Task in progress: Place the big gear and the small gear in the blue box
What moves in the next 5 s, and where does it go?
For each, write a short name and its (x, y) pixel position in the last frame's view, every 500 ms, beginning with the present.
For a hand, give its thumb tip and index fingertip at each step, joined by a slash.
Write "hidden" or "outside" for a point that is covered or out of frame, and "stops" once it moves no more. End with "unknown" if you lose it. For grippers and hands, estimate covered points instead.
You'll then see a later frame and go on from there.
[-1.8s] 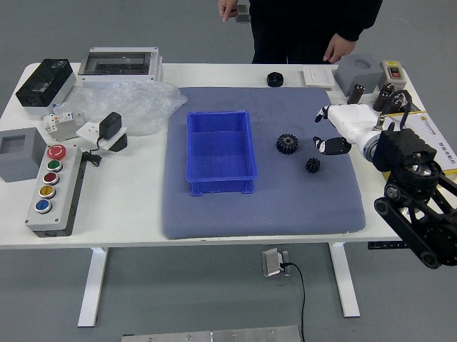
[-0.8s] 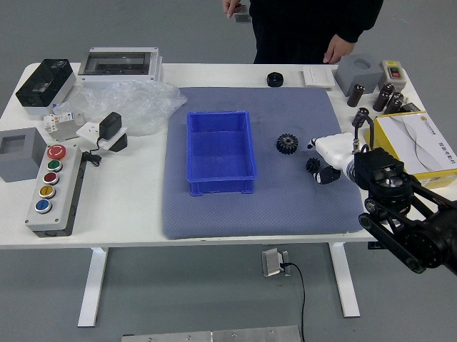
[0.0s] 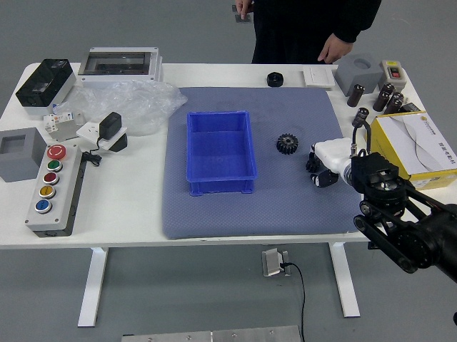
small black gear: (313, 165) (313, 166) (314, 164) (316, 159) (319, 149) (319, 126) (307, 108) (259, 117) (218, 134) (211, 169) (202, 176)
white robot hand: (313, 177)/(311, 159) (313, 176)/(312, 159) (313, 172)/(313, 156) (315, 166)/(316, 151) (317, 156)/(319, 140) (317, 134)/(320, 117) (306, 118)/(308, 99) (260, 126)/(260, 107) (219, 139)/(218, 118) (219, 147)/(220, 122) (247, 133)/(252, 102)
human hand on the left: (251, 9)/(243, 19) (262, 5)/(254, 17) (286, 6)/(285, 15) (292, 8)/(288, 18) (295, 11)/(291, 20) (294, 10)/(289, 19) (290, 10)/(286, 18) (284, 9)/(279, 17) (278, 7)/(273, 16) outside outside
human hand on the right: (318, 60)/(326, 62) (308, 53)/(315, 58) outside (281, 2)/(265, 16) outside outside outside outside outside outside outside

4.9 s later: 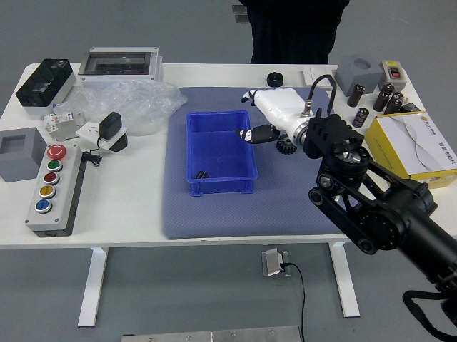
big black gear: (287, 144) (287, 144) (287, 144) (287, 144) (287, 144) (287, 145) (286, 148) (292, 142) (311, 110) (255, 103) (221, 118)
white robot hand: (239, 133)/(243, 100) (281, 134)/(287, 108) (291, 150)/(291, 121) (285, 151)/(283, 124) (285, 152)/(283, 126) (282, 158)/(282, 135) (279, 156)/(281, 139) (284, 150)/(288, 133) (303, 118)/(308, 100) (249, 114)/(250, 91) (216, 130)/(214, 105)

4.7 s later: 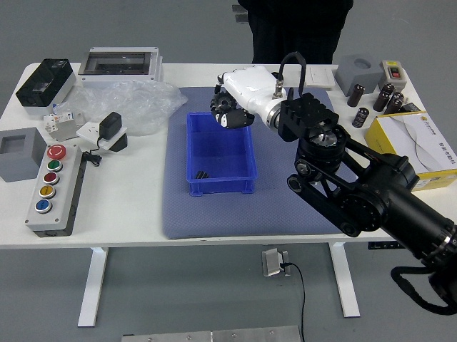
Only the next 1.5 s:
small black gear: (202, 176) (202, 176) (215, 174) (221, 173)
big black gear: (223, 104) (219, 127) (206, 151) (201, 161)
white robot hand: (218, 118)/(217, 91) (215, 138)/(213, 114) (220, 129)/(225, 94) (266, 101)/(282, 71)

